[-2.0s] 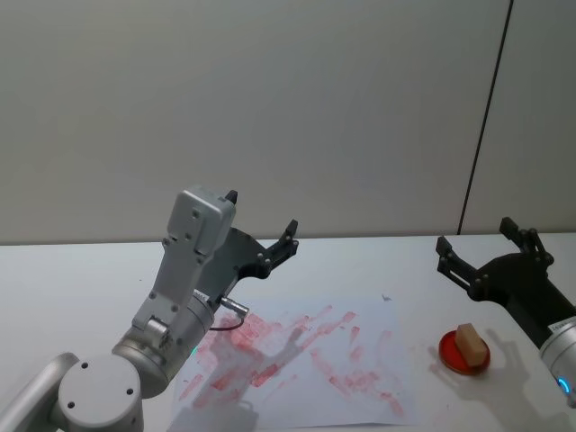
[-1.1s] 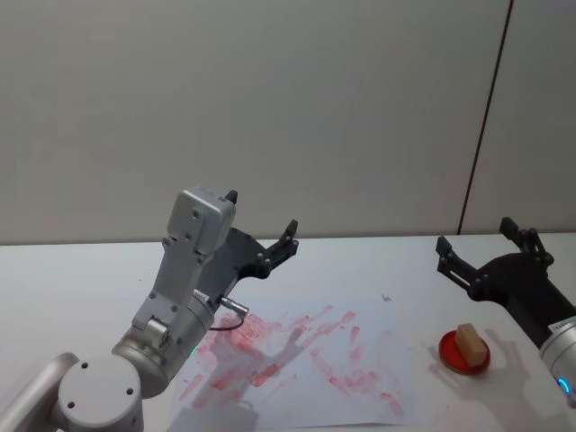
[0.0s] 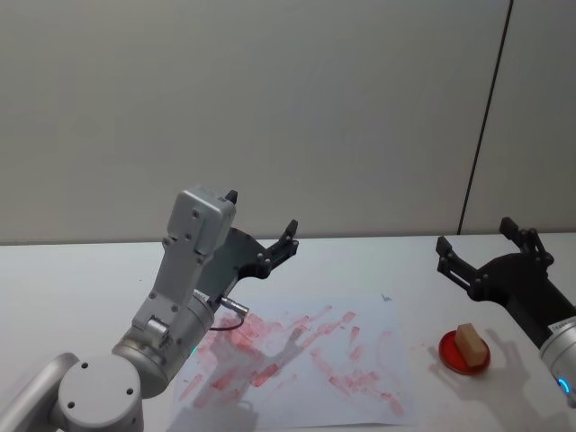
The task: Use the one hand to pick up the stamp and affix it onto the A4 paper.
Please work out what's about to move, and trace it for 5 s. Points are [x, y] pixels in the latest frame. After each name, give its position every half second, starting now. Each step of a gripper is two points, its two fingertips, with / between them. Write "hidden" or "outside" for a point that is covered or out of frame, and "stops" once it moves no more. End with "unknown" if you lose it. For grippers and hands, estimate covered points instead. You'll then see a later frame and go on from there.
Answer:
robot's right gripper: [444, 246]/[503, 227] [444, 246]/[503, 227] [444, 246]/[503, 227] [444, 246]/[503, 227] [444, 246]/[503, 227] [444, 247]/[503, 227] [456, 282]/[512, 262] [473, 330]/[527, 310] [466, 343]/[518, 323] [455, 350]/[505, 331] [457, 348]/[492, 334]

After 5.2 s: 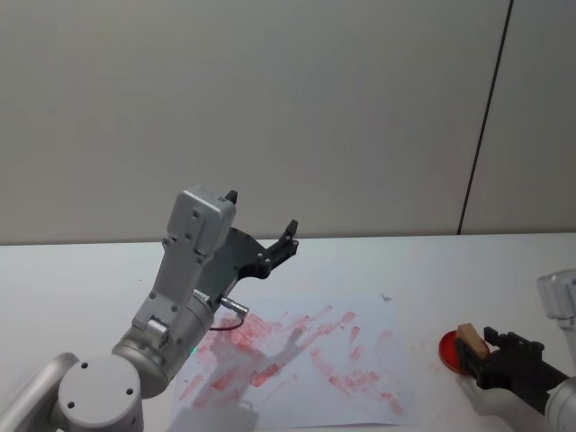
wooden block stamp: [471, 345] [466, 337] [455, 319] [405, 310] [351, 344] [321, 367] [312, 367] [342, 324] [407, 319] [454, 327] [468, 338]
white paper with red marks: [293, 362] [293, 362] [293, 362] [293, 362] [293, 362] [287, 361] [281, 358] stops
robot's right gripper: [461, 346]/[486, 336] [468, 344]/[479, 340] [454, 321]/[465, 316] [406, 311]/[416, 304] [350, 346]/[358, 338] [318, 374]/[326, 366] [310, 375]/[318, 367] [335, 328]/[344, 319] [412, 317]/[421, 309] [459, 333]/[469, 326] [468, 342]/[478, 336]

